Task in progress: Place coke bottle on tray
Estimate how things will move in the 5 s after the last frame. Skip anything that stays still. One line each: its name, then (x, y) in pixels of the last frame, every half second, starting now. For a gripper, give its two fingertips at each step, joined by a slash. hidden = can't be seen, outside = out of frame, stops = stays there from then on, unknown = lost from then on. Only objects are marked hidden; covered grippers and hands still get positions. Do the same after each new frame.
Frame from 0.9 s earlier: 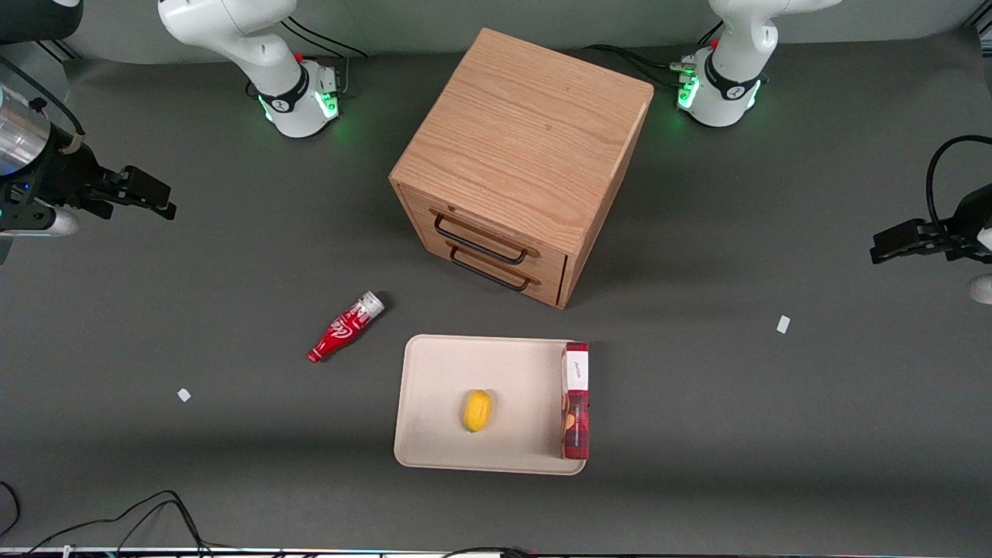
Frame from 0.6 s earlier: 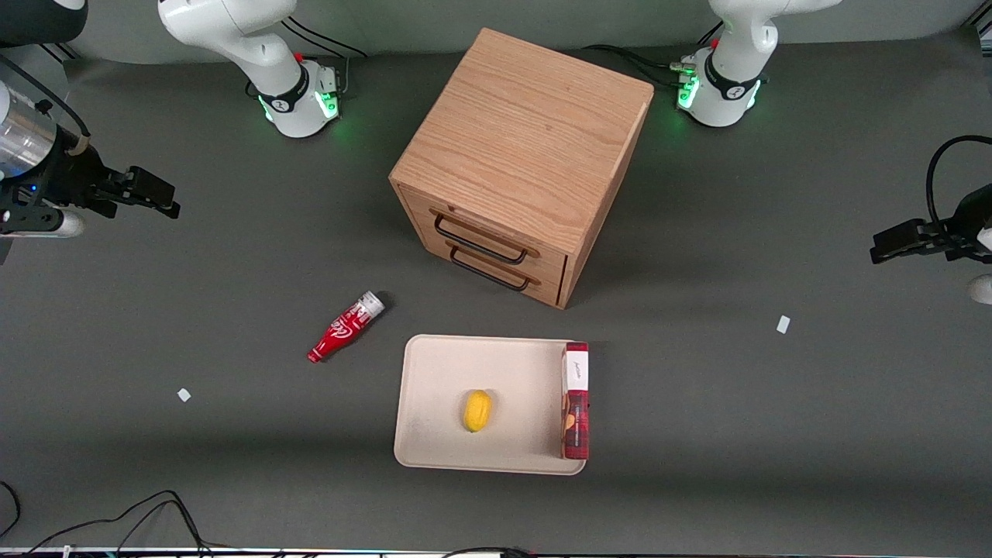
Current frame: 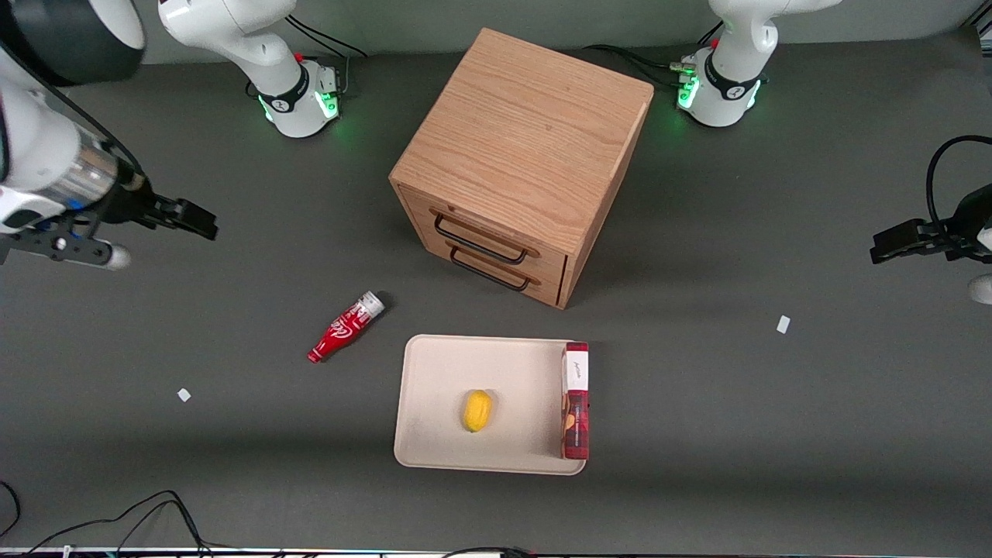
red coke bottle: (347, 325) (347, 325) (347, 325) (347, 325) (347, 325) (347, 326) (348, 329) (331, 330) (307, 345) (354, 383) (400, 410)
gripper: (160, 224)/(214, 234) (260, 286)/(299, 312) (310, 317)/(339, 349) (323, 313)/(348, 344) (334, 315)/(358, 345) (337, 319)/(358, 344) (342, 324)/(356, 342) (325, 326)/(343, 343) (276, 342)/(304, 352) (351, 395)/(381, 394) (394, 414)/(420, 412)

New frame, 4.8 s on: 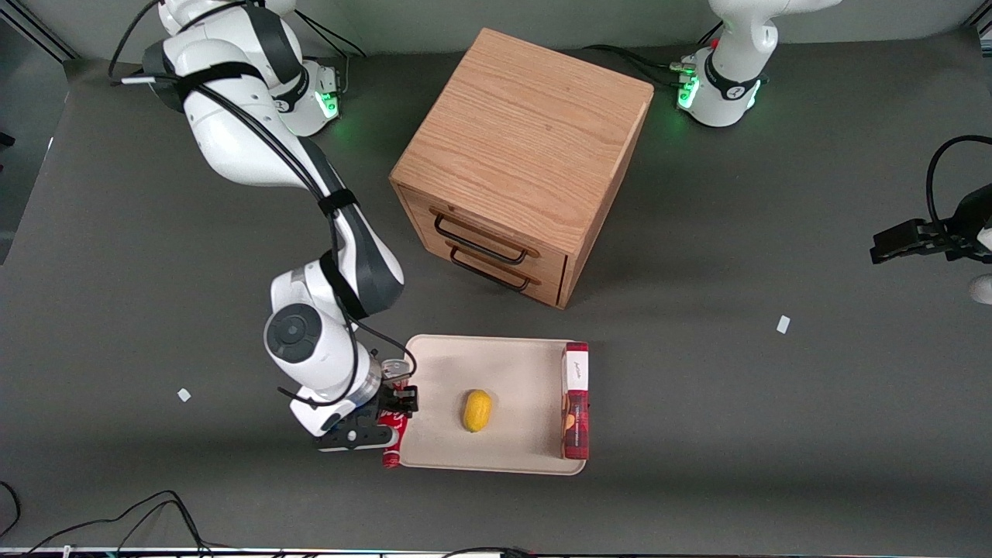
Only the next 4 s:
red coke bottle: (395, 411) (412, 410) (421, 410) stops
gripper: (383, 416)/(411, 413) (406, 413)/(431, 411) (405, 415)/(440, 413) (403, 417)/(444, 414) (404, 421)/(446, 418) (363, 419)/(408, 416) (236, 335)/(285, 337) (162, 238)/(212, 239) (141, 195)/(193, 195)

